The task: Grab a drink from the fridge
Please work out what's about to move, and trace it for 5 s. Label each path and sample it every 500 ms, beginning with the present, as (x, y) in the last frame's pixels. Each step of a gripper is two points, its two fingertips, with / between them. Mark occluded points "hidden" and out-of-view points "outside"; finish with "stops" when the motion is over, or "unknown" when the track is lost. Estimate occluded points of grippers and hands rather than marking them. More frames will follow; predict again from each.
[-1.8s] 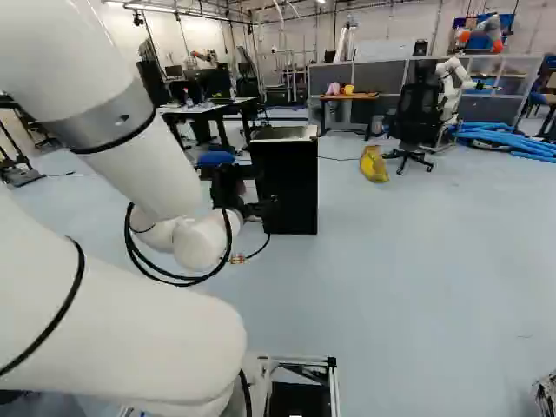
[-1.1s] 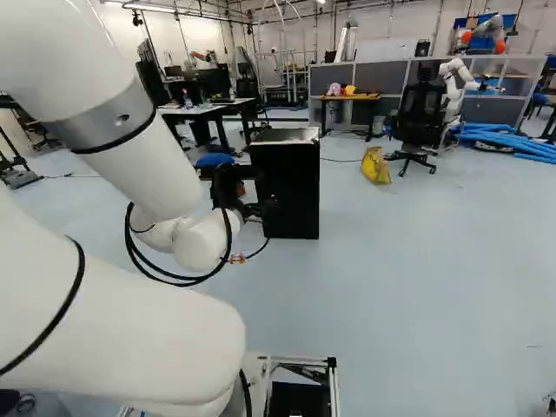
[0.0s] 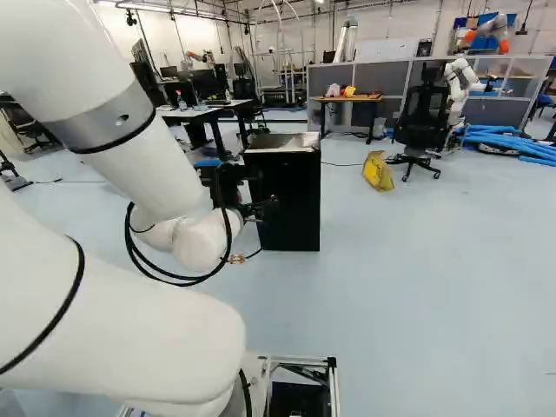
black mini fridge door: (286, 201) (290, 205) (294, 210) (296, 215) (297, 219) (291, 223) (289, 226) (293, 230) (296, 233) stops

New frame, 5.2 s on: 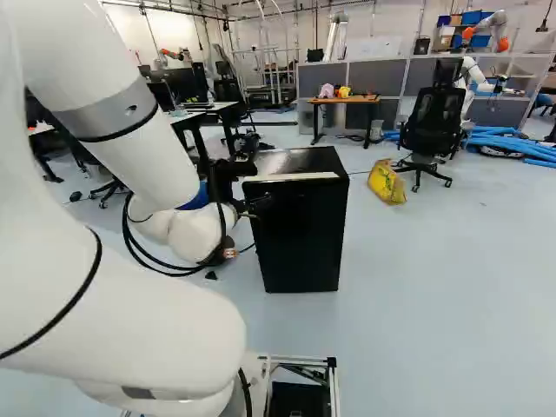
black gripper with orange fingertips: (255, 169)/(271, 196) (247, 164)/(264, 191) (243, 167)/(260, 191) (239, 169)/(256, 192) (236, 175)/(255, 196) (234, 182)/(256, 200) (232, 189)/(256, 202) (229, 195)/(255, 203) (228, 196)/(255, 203) (232, 192)/(258, 201) (237, 188)/(262, 199)

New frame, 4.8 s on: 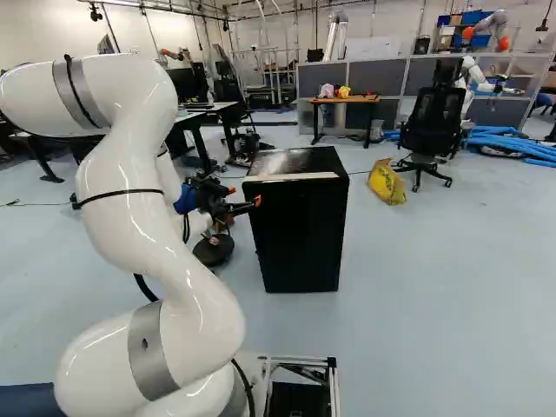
black mini fridge door: (299, 235) (299, 235) (299, 235) (299, 235) (300, 235) (299, 238) (299, 241) (299, 242) (299, 244) (300, 247) (302, 251)
black gripper with orange fingertips: (235, 189)/(261, 199) (240, 187)/(264, 198) (242, 185)/(266, 197) (244, 184)/(268, 196) (245, 184)/(269, 197) (247, 186)/(270, 199) (247, 189)/(269, 201) (246, 191)/(269, 204) (248, 195)/(272, 209) (250, 201)/(275, 216) (254, 208)/(278, 225)

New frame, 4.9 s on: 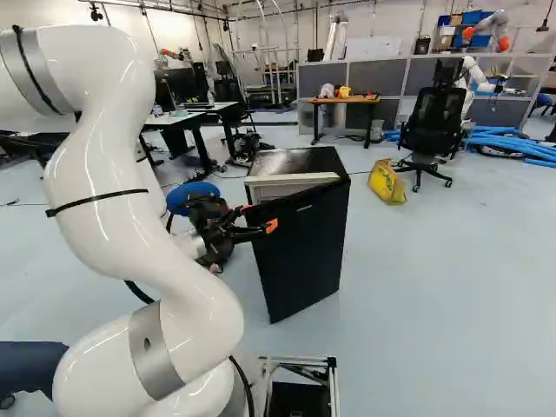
black mini fridge door: (301, 250) (305, 255) (308, 259) (313, 264) (321, 268) (329, 271) (336, 273) (343, 275) (350, 276) (359, 276) (368, 275)
black gripper with orange fingertips: (253, 206)/(277, 222) (261, 215)/(284, 233) (269, 224)/(291, 244) (278, 233)/(298, 257) (294, 244)/(308, 277) (312, 248)/(316, 290) (328, 248)/(325, 291) (344, 247)/(334, 292) (361, 247)/(344, 293) (379, 250)/(355, 294) (400, 248)/(373, 289)

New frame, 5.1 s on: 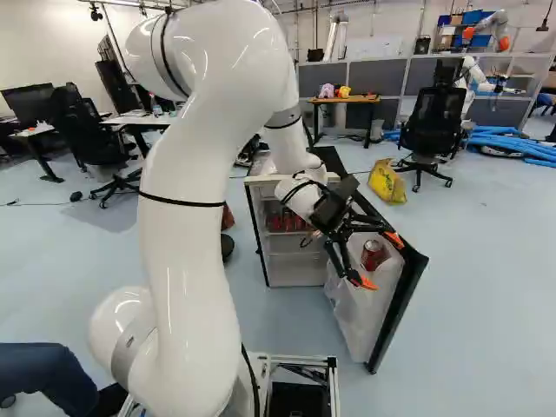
black gripper with orange fingertips: (403, 247)/(377, 288) (407, 243)/(384, 286) (394, 235)/(387, 281) (365, 228)/(372, 267) (337, 220)/(357, 253) (312, 213)/(342, 238) (292, 210)/(325, 226) (281, 211)/(312, 225) (281, 211)/(306, 231) (280, 211)/(299, 236) (279, 213)/(296, 239)

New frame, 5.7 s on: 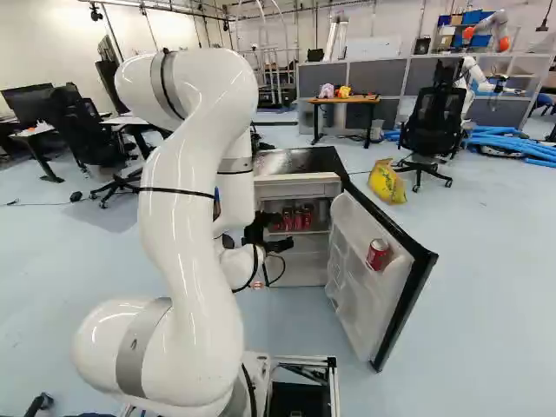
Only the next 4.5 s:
black gripper with orange fingertips: (279, 217)/(293, 242) (276, 219)/(289, 242) (281, 223)/(295, 246) (288, 225)/(301, 245) (286, 225)/(305, 241) (285, 223)/(308, 235) (280, 222)/(306, 233) (273, 223)/(300, 231) (269, 225)/(295, 230) (269, 222)/(295, 227)

